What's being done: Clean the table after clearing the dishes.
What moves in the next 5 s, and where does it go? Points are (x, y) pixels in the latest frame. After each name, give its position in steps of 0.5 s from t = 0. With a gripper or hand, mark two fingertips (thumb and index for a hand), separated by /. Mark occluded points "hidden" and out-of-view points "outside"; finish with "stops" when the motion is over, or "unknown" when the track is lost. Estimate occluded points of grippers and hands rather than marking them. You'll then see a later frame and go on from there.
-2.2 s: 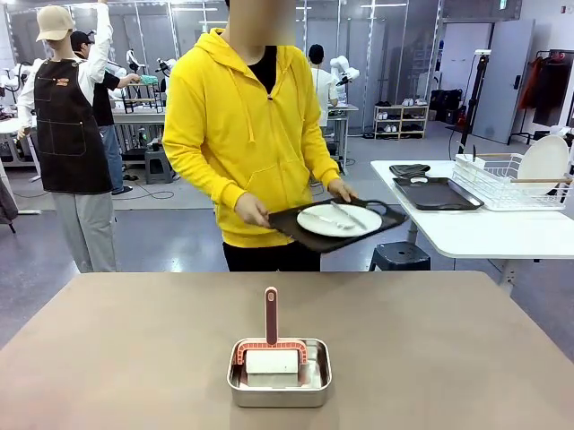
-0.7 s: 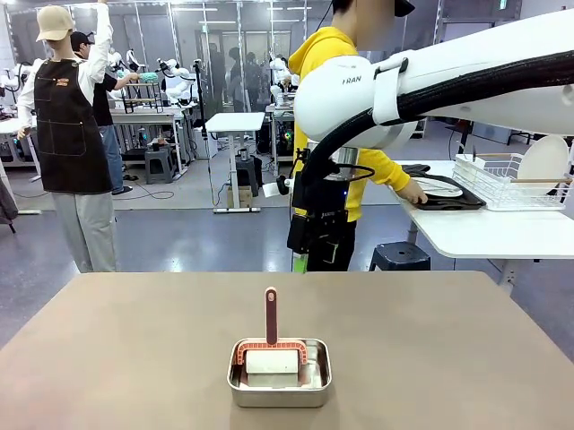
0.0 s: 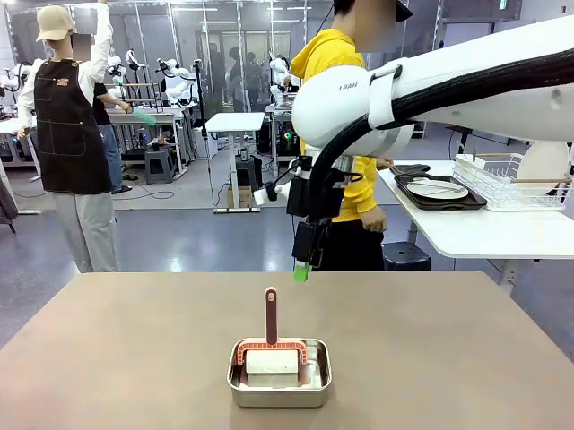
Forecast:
pink lint roller: (272, 343) (272, 343) (272, 343) (272, 343) (272, 343) (272, 343) (279, 316) (315, 285) (355, 283) (358, 284) (359, 289)
metal spoon: (437, 187) (437, 187) (439, 187) hidden hidden hidden hidden hidden (422, 113) (418, 117) (420, 121)
dark dish cloth: (410, 170) (408, 171) (405, 171) hidden hidden hidden hidden (426, 120) (419, 118) (417, 122) (417, 126)
hand on the left: (386, 223)/(380, 231) (425, 198)/(420, 205) (440, 186)/(434, 193) outside outside outside outside (426, 121)/(427, 128) (422, 119)/(425, 124) (420, 124)/(424, 128) (417, 127)/(421, 132)
hand on the right: (390, 162)/(394, 166) (397, 159)/(401, 163) outside outside outside outside outside outside (416, 116)/(424, 122) (414, 120)/(422, 127) (414, 124)/(422, 133)
robot's right gripper: (316, 267)/(300, 280) (299, 292)/(294, 309) (277, 306)/(272, 324) (273, 314)/(269, 326) (272, 318)/(271, 321) (273, 318)/(272, 321) (274, 288)/(271, 292) (334, 258)/(328, 258) (384, 270)/(377, 265) (379, 270)/(373, 266) (382, 282)/(376, 277)

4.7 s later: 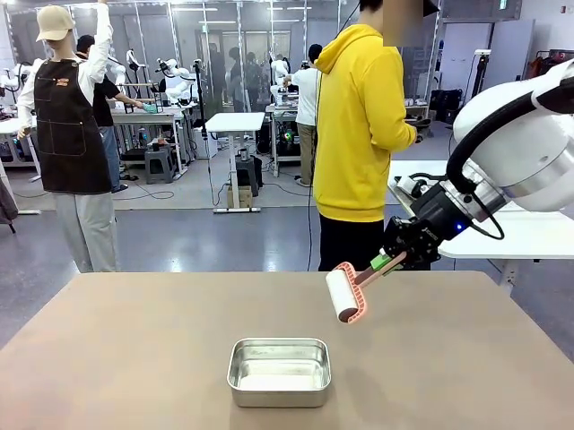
pink lint roller: (359, 284) (359, 293) (360, 305) (383, 310) (450, 311) (498, 311) (520, 293) (527, 288) (531, 288) (535, 288) (526, 289)
metal spoon: (419, 124) (420, 120) (435, 112) (469, 134) (475, 149) (479, 154) stops
metal table knife: hidden hidden (438, 185) (438, 185) (438, 185) (438, 185) (438, 185) (432, 167) (424, 143) (417, 119) hidden
dark dish cloth: (418, 128) (417, 125) (414, 126) (409, 133) (407, 135) hidden hidden hidden hidden (419, 125) (419, 141)
hand on the left: (418, 131)/(422, 135) (416, 125)/(420, 129) (429, 117)/(432, 121) (471, 127)/(475, 129) (479, 139)/(486, 138) (447, 165)/(445, 171) (434, 180)/(429, 185) (429, 166)/(426, 170) (423, 146)/(424, 150) (418, 125)/(422, 130) outside
robot's right gripper: (382, 272)/(375, 267) (381, 286)/(375, 281) (380, 300)/(374, 295) (399, 302)/(394, 296) (469, 301)/(464, 296) (525, 300)/(520, 295) (548, 283)/(543, 278) (560, 271)/(556, 266) (562, 275)/(558, 271) (562, 274)/(558, 269) (546, 274)/(542, 270)

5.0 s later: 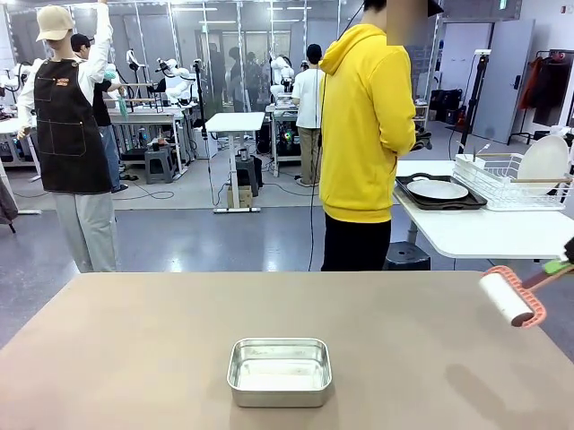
pink lint roller: (526, 289) (430, 310) (366, 318) (302, 326) (281, 325) (280, 336) (287, 344) stops
dark dish cloth: (419, 141) (416, 126) hidden hidden hidden hidden hidden hidden hidden hidden hidden
hand on the left: outside (419, 123)/(422, 127) outside outside outside outside outside outside (439, 187)/(442, 196) outside outside
robot's right gripper: (546, 274)/(542, 270) (443, 280)/(440, 281) (360, 285)/(357, 290) (300, 295)/(298, 300) (273, 295)/(269, 301) (280, 307)/(277, 312) (286, 320)/(284, 325) (288, 311)/(288, 316) (289, 318)/(290, 323) stops

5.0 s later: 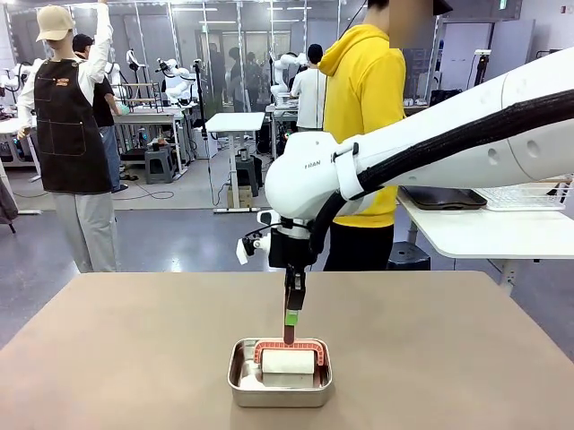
hand on the left: outside outside outside outside outside outside outside (531, 149)/(540, 146) (455, 176)/(462, 176) (380, 202)/(383, 205) (349, 214)/(348, 220)
robot's right gripper: (291, 317)/(291, 326) (294, 312)/(295, 326) (292, 294)/(292, 316) (298, 290)/(294, 313) (299, 291)/(295, 314) (298, 291)/(295, 314) (299, 290)/(295, 312) (323, 248)/(310, 249) (452, 239)/(452, 211) (568, 239)/outside (572, 236)/outside

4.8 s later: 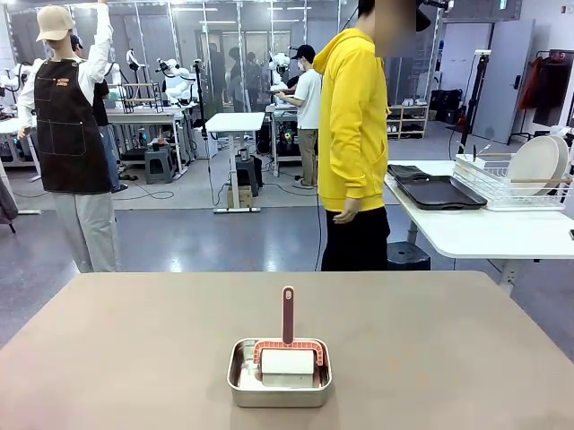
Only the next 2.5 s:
hand on the left: (335, 219)/(336, 223) (371, 208)/(366, 216) (326, 230)/(318, 236) (243, 251)/(239, 261) (247, 256)/(245, 265) (246, 261)/(244, 270)
hand on the right: outside outside (369, 219)/(372, 224) (333, 240)/(334, 248) (345, 262)/(348, 267) (345, 267)/(349, 274)

